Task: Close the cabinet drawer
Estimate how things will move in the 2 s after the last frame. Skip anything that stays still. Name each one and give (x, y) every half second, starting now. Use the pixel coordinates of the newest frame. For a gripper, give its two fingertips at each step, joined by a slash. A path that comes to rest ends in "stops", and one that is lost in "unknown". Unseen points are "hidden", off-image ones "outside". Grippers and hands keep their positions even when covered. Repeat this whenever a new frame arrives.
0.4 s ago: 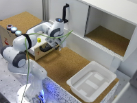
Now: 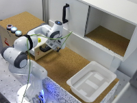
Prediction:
wooden drawer with black handle: (42, 45) (42, 45) (42, 45) (41, 45) (38, 43)
small yellow cube: (39, 40) (39, 40) (39, 40) (38, 39) (36, 38)
gripper: (59, 49)/(53, 45) (58, 49)/(52, 45) (58, 48)/(53, 45) (54, 47)/(52, 46) (49, 45)/(49, 45)

